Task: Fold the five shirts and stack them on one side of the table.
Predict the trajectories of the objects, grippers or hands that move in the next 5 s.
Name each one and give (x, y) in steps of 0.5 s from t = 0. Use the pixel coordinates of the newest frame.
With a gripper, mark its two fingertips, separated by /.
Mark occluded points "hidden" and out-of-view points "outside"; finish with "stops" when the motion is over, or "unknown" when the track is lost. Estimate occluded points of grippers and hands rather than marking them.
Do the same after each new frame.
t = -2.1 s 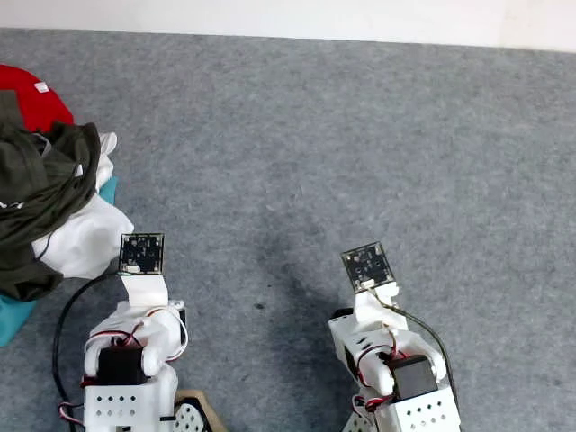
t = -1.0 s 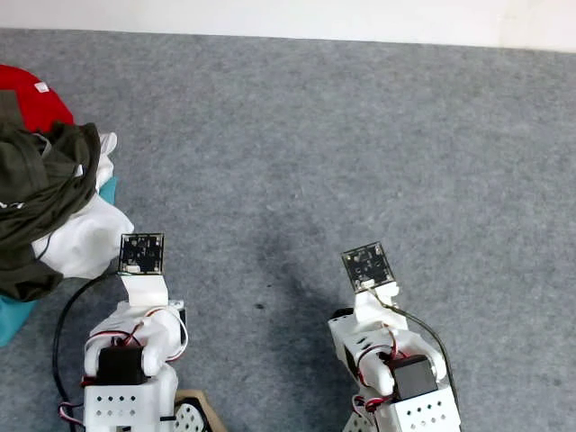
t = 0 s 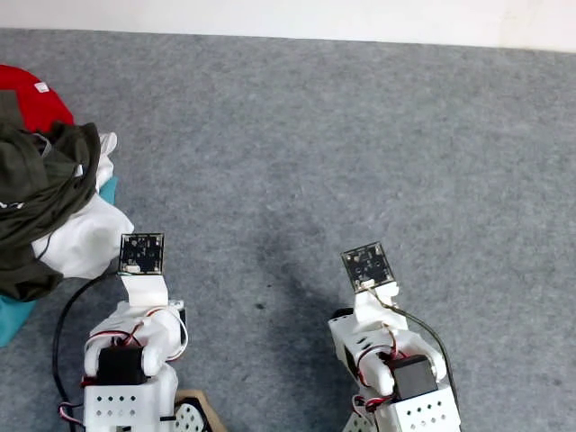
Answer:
dark olive printed T-shirt: (38, 194) (38, 194) (38, 194) (38, 194) (38, 194) (38, 194) (38, 194) (38, 194) (37, 194) (37, 192) (46, 186)
left gripper: (157, 311)/(164, 311) (157, 311)/(164, 311) (158, 264)/(166, 263) (140, 251)/(150, 249) (89, 234)/(106, 228) (33, 246)/(55, 233) (12, 284)/(26, 261) (12, 281)/(22, 263) (7, 271)/(13, 265) (4, 257)/(10, 252) (40, 221)/(46, 217)
right gripper: (355, 313)/(347, 316) (355, 313)/(347, 316) (365, 275)/(355, 276) (375, 269)/(365, 272) (365, 259)/(357, 262) (328, 257)/(322, 261) (309, 265)/(302, 269) (309, 267)/(302, 271) stops

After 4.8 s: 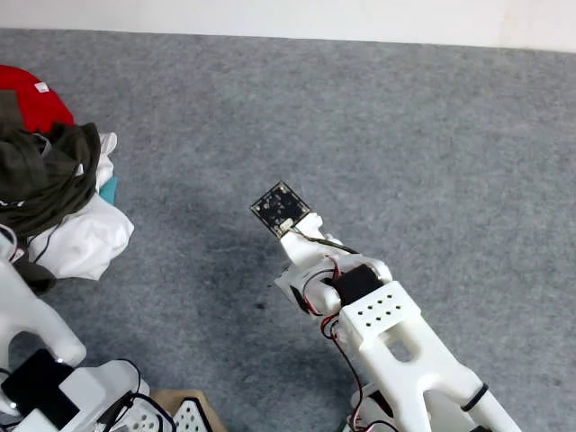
dark olive printed T-shirt: (37, 191) (60, 180) (108, 175) (164, 188) (173, 202) stops
left gripper: (4, 245)/(9, 239) (95, 186)/(102, 184) (196, 165)/(208, 168) (246, 192)/(289, 206) (192, 225)/(268, 241) (154, 258)/(208, 263) (157, 256)/(182, 259) (176, 258)/(199, 261) (186, 264)/(210, 267) (186, 267)/(208, 270) (192, 269)/(199, 270)
right gripper: (309, 272)/(302, 276) (305, 267)/(298, 271) (308, 260)/(300, 264) (316, 253)/(307, 258) stops

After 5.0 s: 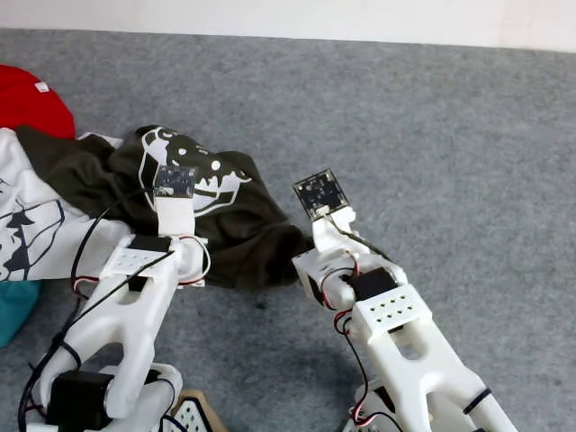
dark olive printed T-shirt: (172, 203) (165, 191) (132, 189) (98, 187) (93, 189) (95, 193) (100, 188) (134, 154) (237, 133) (255, 199) (243, 222)
left gripper: (192, 269)/(199, 270) (155, 182)/(163, 183) (84, 154)/(92, 153) (14, 125)/(21, 124) (0, 122)/(6, 120) (0, 126)/(6, 123) (0, 123)/(6, 120) (10, 93)/(17, 90) (54, 49)/(64, 46) (88, 99)/(97, 97) (115, 114)/(125, 111)
right gripper: (318, 252)/(309, 257) (318, 252)/(309, 257) (288, 230)/(274, 238) (259, 209)/(240, 219) (243, 208)/(227, 216) (230, 212)/(220, 218) (247, 194)/(240, 198) (346, 129)/(339, 131) (455, 91)/(447, 92) (471, 119)/(463, 120) (470, 127)/(448, 123)

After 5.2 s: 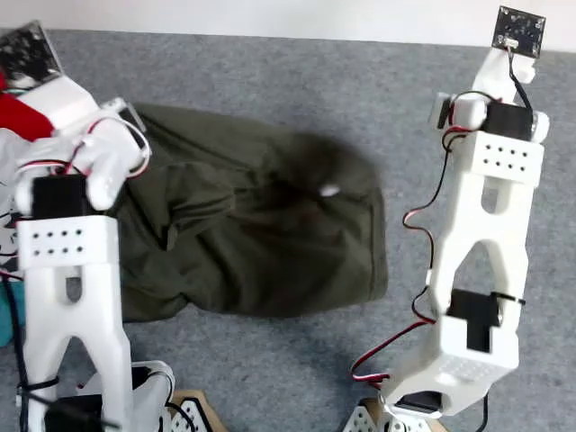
left gripper: (124, 110)/(134, 106) (118, 147)/(169, 128) (133, 204)/(183, 190) (139, 216)/(188, 203) (147, 220)/(186, 209) (153, 225)/(182, 216) (150, 227)/(177, 218) (153, 226)/(178, 219) (156, 224)/(170, 220) (151, 183)/(159, 181) (146, 149)/(154, 147)
right gripper: (464, 124)/(434, 117) (462, 128)/(433, 121) (428, 199)/(392, 194) (402, 244)/(369, 243) (396, 254)/(364, 255) (393, 258)/(362, 259) (385, 261)/(357, 263) (383, 261)/(356, 263) (382, 261)/(354, 263) (381, 254)/(353, 256) (374, 232)/(347, 235)

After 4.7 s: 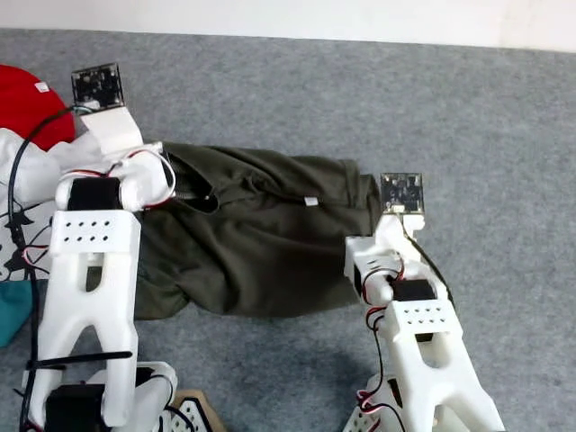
dark olive printed T-shirt: (234, 229) (234, 228) (234, 228) (234, 227) (238, 219) (237, 206) (245, 276) (259, 311) (263, 239) (266, 205) (268, 183)
left gripper: (147, 157)/(155, 155) (146, 145)/(154, 142) (146, 136)/(154, 133) (148, 138)/(156, 136) (134, 103)/(144, 100) (68, 76)/(79, 73) outside outside (22, 85)/(28, 82) (77, 46)/(84, 43) (124, 26)/(132, 22)
right gripper: (381, 249)/(352, 252) (370, 221)/(344, 224) (361, 198)/(341, 201) (359, 196)/(349, 197) (383, 158)/(375, 159) (430, 120)/(420, 120) (510, 156)/(499, 158) (547, 178)/(535, 179) (498, 124)/(485, 123) (455, 81)/(445, 81) (421, 55)/(413, 55)

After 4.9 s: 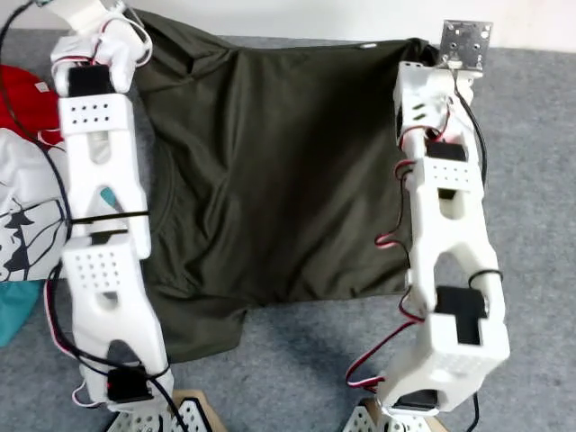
dark olive printed T-shirt: (268, 178) (269, 205) (269, 227) (265, 241) (262, 250) (262, 253) (262, 254) (264, 254) stops
left gripper: (121, 15)/(129, 12) (137, 68)/(144, 65) (147, 129)/(155, 126) (145, 203)/(153, 201) (136, 277)/(144, 276) (136, 302)/(144, 301) (138, 287)/(147, 287) (131, 270)/(154, 267) (117, 262)/(161, 256) (103, 254)/(168, 244) (125, 257)/(165, 249)
right gripper: (421, 47)/(413, 47) (421, 90)/(413, 90) (421, 133)/(413, 133) (423, 178)/(415, 177) (424, 224)/(416, 223) (422, 248)/(414, 247) (421, 259)/(413, 258) (413, 266)/(398, 266) (401, 275)/(376, 278) (389, 284)/(353, 290) (286, 301)/(261, 318)

